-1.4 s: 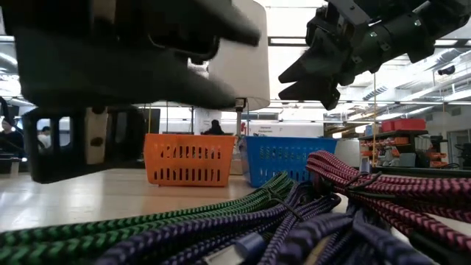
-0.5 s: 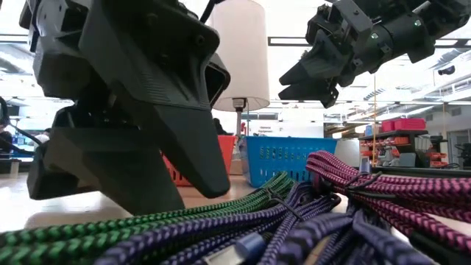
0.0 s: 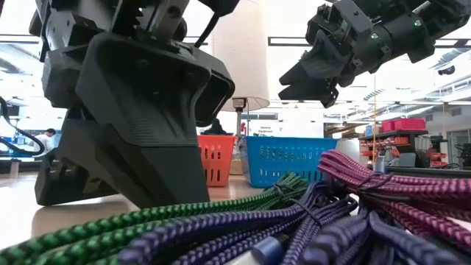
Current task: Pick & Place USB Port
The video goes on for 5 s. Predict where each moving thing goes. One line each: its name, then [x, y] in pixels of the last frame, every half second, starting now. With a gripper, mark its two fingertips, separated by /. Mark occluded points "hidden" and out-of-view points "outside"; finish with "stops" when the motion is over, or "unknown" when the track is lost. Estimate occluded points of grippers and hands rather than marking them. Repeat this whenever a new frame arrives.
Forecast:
green braided USB cable: [156, 223] [188, 140] [221, 57] [249, 9] [258, 7] [267, 10] [280, 75] [280, 105] [281, 134] [279, 139] [277, 144]
robot's left gripper: [181, 263]/[183, 261] [195, 143]/[195, 143] [217, 4]/[217, 4] [250, 9]/[250, 9] outside [258, 4]/[260, 1] outside outside outside [238, 2]/outside [258, 10]/[259, 4]
robot's right gripper: [280, 82]/[280, 96] [281, 84]/[281, 98] [279, 77]/[278, 92] outside outside/[262, 17] [262, 1]/[262, 2] [270, 66]/[270, 66] [283, 100]/[283, 100] [279, 128]/[280, 131] [262, 89]/[266, 107] [281, 27]/[278, 45]

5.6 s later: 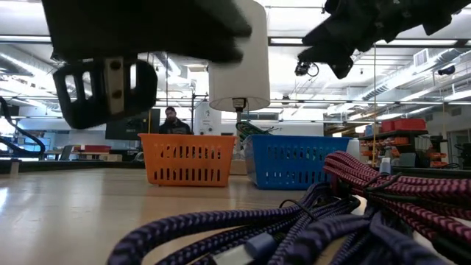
purple braided USB cable: [244, 232] [244, 232] [244, 232] [244, 232] [269, 236] [313, 237] [211, 182] [212, 70] [263, 14] [286, 22] [286, 27]
pink braided USB cable: [403, 196] [403, 196] [403, 196] [403, 196] [406, 194] [409, 188] [382, 185] [368, 190] [365, 194] stops
dark purple braided USB cable: [368, 236] [368, 236] [368, 236] [368, 236] [397, 238] [433, 233] stops
robot's left gripper: [238, 53]/[243, 34] [239, 165]/[268, 123] [230, 240]/[276, 192] [228, 241]/[276, 192] outside/[335, 249] outside [225, 231]/[226, 230] [220, 55]/[221, 54] [254, 19]/[255, 19] [280, 32]/[281, 31] [281, 34]/[282, 33]
robot's right gripper: [302, 41]/[298, 56] [306, 51]/[302, 64] [307, 54]/[303, 66] [307, 54]/[303, 66] [307, 54]/[303, 67] [308, 57]/[304, 68] [308, 57]/[304, 69] [308, 57]/[304, 69] [296, 33]/[293, 48] [294, 28]/[292, 43] [292, 21]/[290, 37]

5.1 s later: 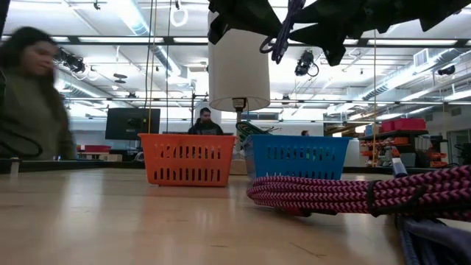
purple braided USB cable: [286, 28] [285, 24] [284, 27] [285, 38] [288, 51] [298, 60] [311, 82] [310, 112] [303, 130] [297, 142] [296, 144]
robot's left gripper: [281, 34]/[282, 33] [282, 29]/[283, 29] [284, 25]/[285, 24] [265, 22]/[265, 20] [247, 34]/[248, 33] [246, 33]/[249, 27] [244, 39]/[251, 28] [244, 40]/[252, 29] [244, 40]/[251, 30] [244, 40]/[251, 28] [270, 38]/[261, 17]
robot's right gripper: [292, 20]/[289, 36] [287, 13]/[286, 29] [286, 16]/[285, 18] [290, 33]/[289, 34] [299, 60]/[299, 60] [295, 47]/[295, 47] [318, 69]/[318, 69] [307, 108]/[307, 108] [303, 106]/[303, 117] [294, 72]/[294, 88] [304, 70]/[302, 88]

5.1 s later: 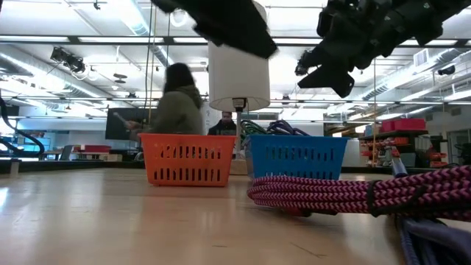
pink braided USB cable: [365, 194] [365, 194] [366, 196] [361, 197] [352, 196] hidden hidden hidden hidden [260, 13] [289, 51]
dark purple braided USB cable: [431, 230] [431, 230] [432, 231] [433, 229] [435, 225] [434, 222] stops
robot's left gripper: [274, 53]/[264, 35] [331, 106]/[330, 101] [336, 175]/[327, 189] [341, 218]/[342, 227] [304, 123]/[305, 122] outside outside outside outside outside outside
robot's right gripper: [302, 66]/[300, 86] [297, 53]/[294, 74] [298, 56]/[295, 77] [300, 59]/[296, 79] [301, 61]/[297, 81] [295, 47]/[291, 68] outside outside outside outside [295, 50]/[295, 50]

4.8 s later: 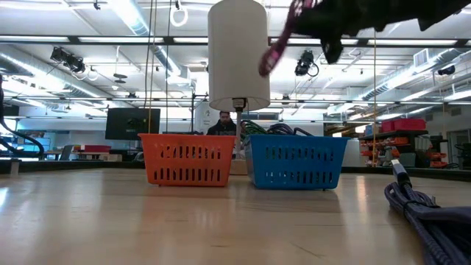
pink braided USB cable: [287, 31] [292, 82] [286, 107] [285, 119] [287, 133] stops
robot's right gripper: [287, 21]/[287, 22] [295, 72]/[295, 73] [283, 95]/[283, 96] [281, 89]/[280, 101] [267, 81]/[269, 90] outside/[328, 2] [467, 4]/[392, 32] outside/[436, 90] outside/[412, 142] outside/[388, 182] [467, 251]/[442, 245]

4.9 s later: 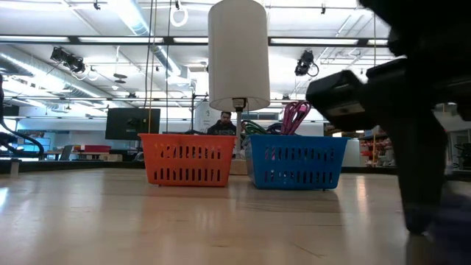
dark purple braided USB cable: [450, 223] [362, 156] [313, 61] [286, 85] [283, 113] [288, 118] [293, 124] [288, 130] stops
robot's left gripper: outside outside outside outside outside outside outside outside [243, 1]/outside [202, 0]/outside [177, 28]/[177, 24]
robot's right gripper: outside/[413, 235] [369, 136]/[368, 136] [296, 59]/[296, 60] [269, 82]/[269, 82] [268, 111]/[268, 111] [274, 116]/[274, 117] [277, 120]/[279, 122] [267, 111]/[274, 117] [258, 74]/[263, 82] [322, 1]/[320, 7] [383, 6]/[378, 12]

